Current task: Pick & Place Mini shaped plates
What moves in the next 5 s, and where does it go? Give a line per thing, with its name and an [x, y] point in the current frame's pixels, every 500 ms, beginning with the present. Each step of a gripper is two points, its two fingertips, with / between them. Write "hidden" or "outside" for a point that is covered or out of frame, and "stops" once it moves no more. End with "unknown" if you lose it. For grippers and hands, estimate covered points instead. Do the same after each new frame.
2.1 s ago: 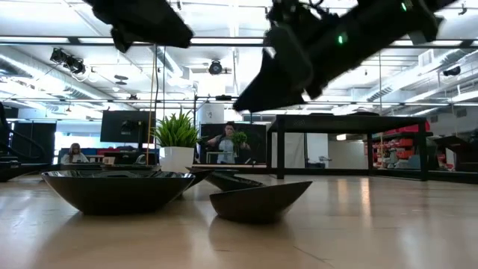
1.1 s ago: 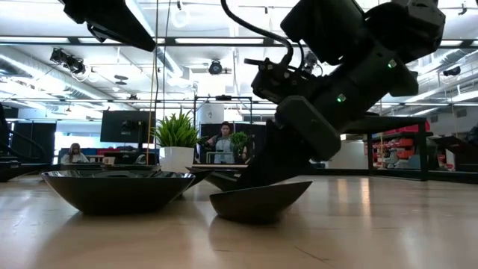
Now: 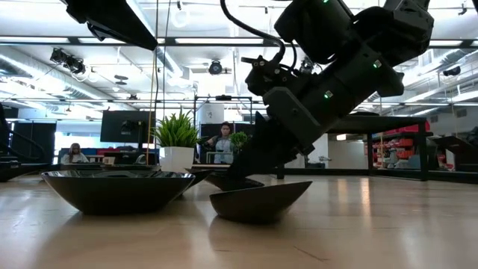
black leaf-shaped mini plate: [234, 183] [234, 182] [233, 182] [228, 128] [271, 75] [288, 80] [294, 103] [293, 108] [292, 109] [290, 114] [287, 116]
robot's left gripper: [156, 47]/[156, 45] [158, 46]/[158, 45] [158, 46]/[158, 45] [156, 48]/[156, 47] [141, 94]/[142, 94] [171, 84]/[174, 84] [189, 84]/[191, 83] stops
robot's right gripper: [229, 177]/[237, 176] [234, 187]/[244, 184] [235, 192]/[243, 189] [227, 141]/[235, 146] [269, 56]/[282, 70] [279, 77]/[292, 86] [284, 102]/[299, 107] [278, 104]/[292, 111] stops

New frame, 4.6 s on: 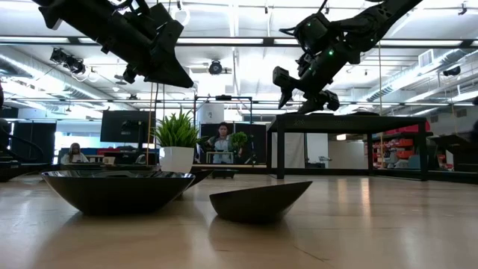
robot's right gripper: [278, 106]/[295, 114] [277, 106]/[293, 114] [275, 107]/[289, 114] [270, 88]/[279, 96] [253, 97]/[254, 97] [266, 115]/[266, 115] [281, 114]/[281, 114] [288, 100]/[289, 100] [299, 116]/[299, 116] [294, 113]/[295, 113] [294, 115]/[294, 115]

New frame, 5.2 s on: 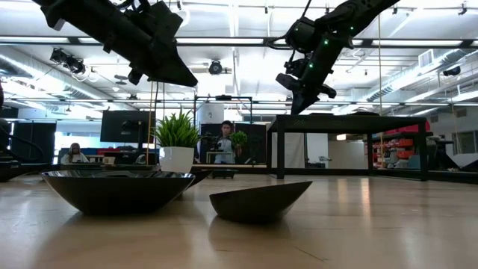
robot's left gripper: [194, 83]/[196, 82] [194, 84]/[196, 82] [194, 83]/[196, 82] [194, 83]/[196, 82] [194, 83]/[196, 82] [194, 84]/[196, 83] [194, 84]/[196, 83] [190, 90]/[192, 89] [181, 95]/[182, 95] [167, 64]/[167, 61] [159, 54]/[159, 51]
robot's right gripper: [292, 114]/[293, 114] [272, 97]/[272, 97] [273, 110]/[273, 110] [275, 113]/[275, 113] [276, 110]/[276, 110] [275, 110]/[275, 111] [277, 113]/[277, 113] [253, 84]/[253, 84] [230, 70]/[231, 71] [212, 124]/[213, 123] [222, 160]/[221, 157]

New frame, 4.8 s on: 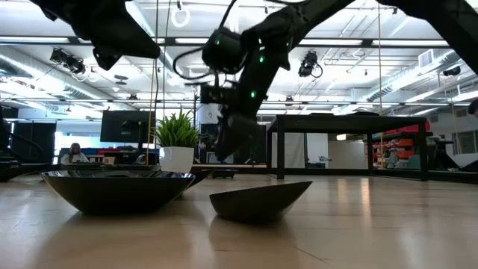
black square mini plate: [223, 173] [223, 173] [221, 170] [219, 167] [246, 81] [300, 67] [317, 101] [317, 104] [317, 107] stops
robot's right gripper: [220, 159]/[218, 154] [220, 164]/[219, 162] [226, 176]/[225, 173] [220, 162]/[220, 161] [245, 51]/[245, 51] [308, 63]/[307, 62] [320, 105]/[320, 104] [320, 104]/[320, 103] [321, 106]/[321, 105] [326, 108]/[323, 105] [323, 103]/[322, 102]

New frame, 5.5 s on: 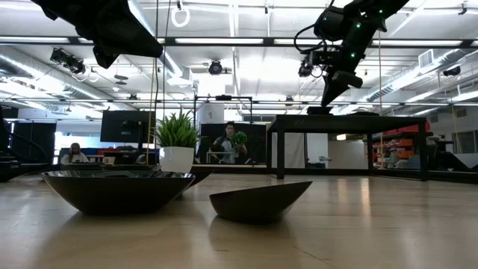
black teardrop mini dish: [128, 173] [128, 173] [128, 173] [128, 173] [128, 173] [128, 173] [128, 173] [128, 173] [131, 171] [137, 166] [143, 161]
robot's left gripper: [162, 54]/[162, 51] [162, 54]/[162, 51] [161, 54]/[162, 51] [162, 54]/[162, 51] [162, 54]/[162, 51] [161, 54]/[162, 51] [156, 45]/[156, 41] outside [65, 120]/[56, 121] [120, 160]/[112, 167] [119, 176]/[118, 177]
robot's right gripper: [323, 106]/[323, 106] [324, 106]/[324, 106] [326, 107]/[326, 106] [319, 104]/[319, 104] [316, 106]/[316, 106] [304, 90]/[304, 90] outside [223, 8]/[218, 33] [216, 11]/[214, 34] [230, 32]/[227, 50] [239, 45]/[236, 60]

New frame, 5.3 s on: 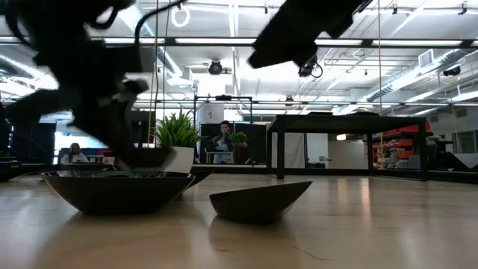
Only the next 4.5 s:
black teardrop mini dish: [147, 158] [182, 100] [217, 42] [229, 41] [251, 52] [314, 56] [358, 66] [361, 96] [360, 109] [364, 111]
robot's left gripper: [134, 157]/[133, 157] [193, 42]/[193, 42] [198, 34]/[196, 34] [207, 29]/[205, 29] [234, 4]/[221, 1] [202, 44]/[190, 41] [215, 44]/[209, 41] stops
robot's right gripper: [257, 49]/[253, 63] outside [251, 13]/[240, 15] [250, 15]/[245, 16] [252, 23]/[251, 23] [322, 45]/[322, 45] [362, 57]/[362, 57] [362, 96]/[361, 96] [358, 108]/[358, 107] [361, 108]/[358, 107]

